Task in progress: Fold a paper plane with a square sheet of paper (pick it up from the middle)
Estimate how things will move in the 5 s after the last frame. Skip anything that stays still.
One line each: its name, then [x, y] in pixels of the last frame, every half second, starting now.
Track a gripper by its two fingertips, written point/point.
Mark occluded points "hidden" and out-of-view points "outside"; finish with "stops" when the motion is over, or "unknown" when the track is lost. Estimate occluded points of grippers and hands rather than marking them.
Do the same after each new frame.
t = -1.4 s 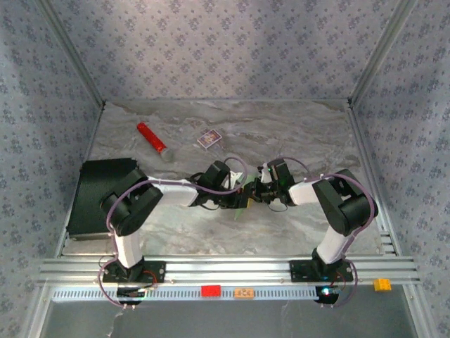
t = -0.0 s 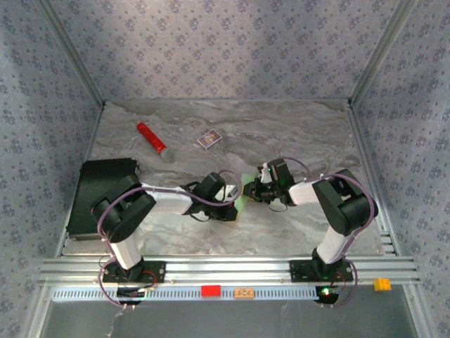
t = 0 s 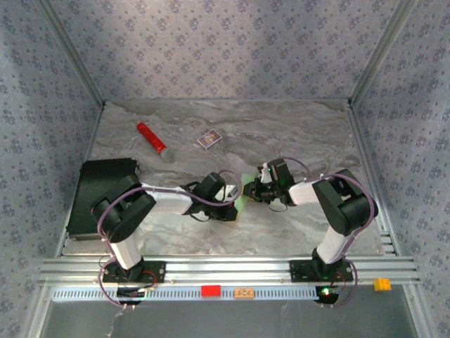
robot's left gripper: [236, 219]/[236, 219] [234, 219]/[234, 219] [245, 202]/[245, 202] [243, 205]/[243, 205] [241, 209]/[241, 209] stops
robot's right gripper: [242, 193]/[243, 194] [242, 193]/[243, 194] [242, 193]/[243, 194] [242, 193]/[243, 194] [244, 190]/[246, 191] [243, 195]/[245, 196] [250, 189]/[252, 190] [256, 183]/[258, 185] [259, 180]/[261, 182] [264, 175]/[267, 176] [251, 184]/[253, 185]

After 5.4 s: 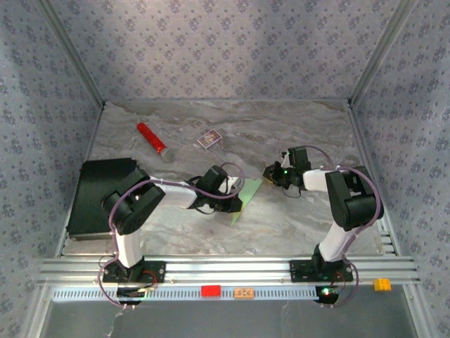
robot's left gripper: [242, 209]/[242, 209] [242, 209]/[242, 209] [241, 210]/[241, 210] [248, 205]/[248, 205] [245, 208]/[245, 208] [234, 220]/[234, 220] [242, 213]/[242, 213] [231, 226]/[231, 226] [234, 213]/[234, 213] [242, 205]/[242, 205] [241, 205]/[241, 205]
robot's right gripper: [263, 175]/[265, 176] [246, 181]/[248, 182] [244, 194]/[245, 194] stops

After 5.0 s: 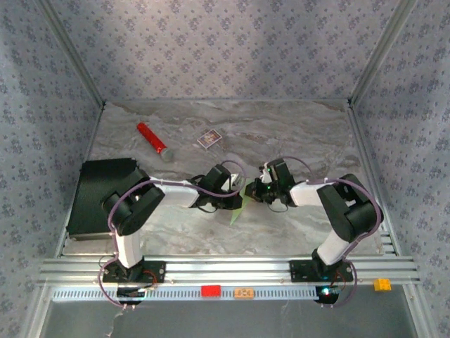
green folded paper plane: [244, 196] [245, 196] [245, 196] [244, 196] [244, 197] [242, 200] [240, 203] stops
robot's left gripper: [241, 205]/[241, 205] [241, 205]/[241, 205] [241, 205]/[241, 205] [241, 205]/[241, 205] [246, 200]/[246, 200] [249, 204]/[249, 204] [246, 208]/[247, 208] [242, 209]/[244, 209] [226, 201]/[229, 201] [227, 208]/[230, 208] [228, 211]/[231, 211]
robot's right gripper: [244, 193]/[245, 193] [251, 186]/[252, 187] [262, 176]/[263, 177] [253, 183]/[254, 183] [254, 186]/[254, 186] [254, 186]/[254, 186] [254, 186]/[255, 186] [255, 185]/[257, 186] [249, 194]/[253, 196] [245, 205]/[249, 207] [243, 208]/[247, 210]

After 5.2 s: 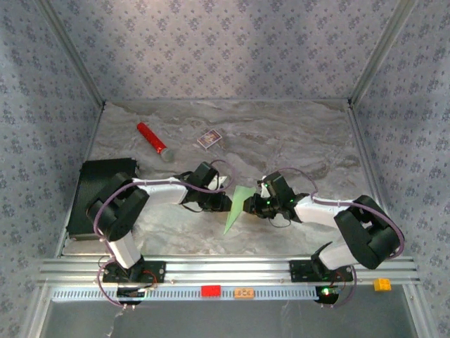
green folded paper plane: [238, 204] [238, 204] [239, 204] [240, 205] [235, 202] [229, 198] [223, 193] [220, 193] stops
robot's left gripper: [227, 210]/[231, 210] [228, 212]/[231, 212] [232, 214]/[234, 214] [234, 215]/[237, 215] [234, 209]/[234, 209] [221, 201]/[221, 201] [218, 202]/[218, 202] stops

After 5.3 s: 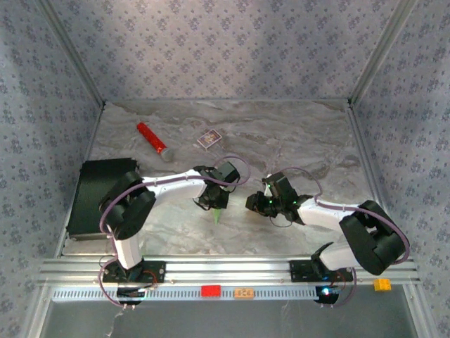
green folded paper plane: [219, 193] [217, 193] [217, 194] [218, 193] [219, 193] [219, 193] [219, 194] [219, 194] [219, 194] [221, 194] [229, 189]
robot's left gripper: [216, 204]/[217, 204] [214, 204]/[214, 204] [214, 204]/[215, 205] [216, 203]/[216, 203] [215, 203]/[215, 203] [214, 204]/[216, 205] [214, 205]/[216, 205] [216, 205]/[218, 206] [215, 206]/[218, 207] [216, 205]/[222, 206] [224, 200]/[232, 200]
robot's right gripper: [246, 205]/[250, 206] [246, 205]/[250, 206] [246, 205]/[250, 207] [246, 205]/[250, 207] [246, 204]/[249, 206] [246, 204]/[249, 206] [246, 204]/[249, 206] [246, 204]/[249, 206] [245, 204]/[249, 206] [249, 198]/[254, 200] [260, 194]/[265, 197]

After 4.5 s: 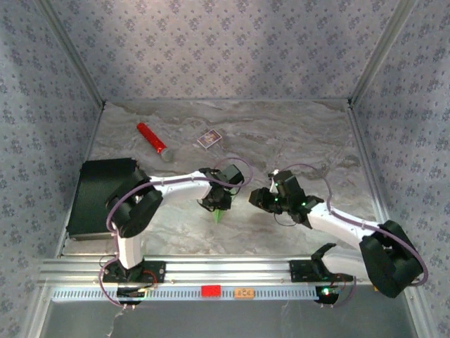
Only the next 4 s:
green folded paper plane: [221, 194] [229, 189] stops
robot's left gripper: [216, 205]/[222, 206] [225, 200]/[232, 200] [226, 201]/[234, 201] [226, 200]/[235, 200] [222, 193]/[232, 192] [140, 162]/[167, 158] [115, 171]/[140, 166] [125, 164]/[149, 162] [121, 163]/[145, 159]
robot's right gripper: [250, 198]/[254, 200] [260, 194]/[265, 197] [263, 195]/[269, 198] [263, 195]/[269, 198] [268, 190]/[276, 195] [293, 159]/[312, 161] [299, 162]/[316, 161] [299, 163]/[323, 163] [300, 162]/[324, 163]

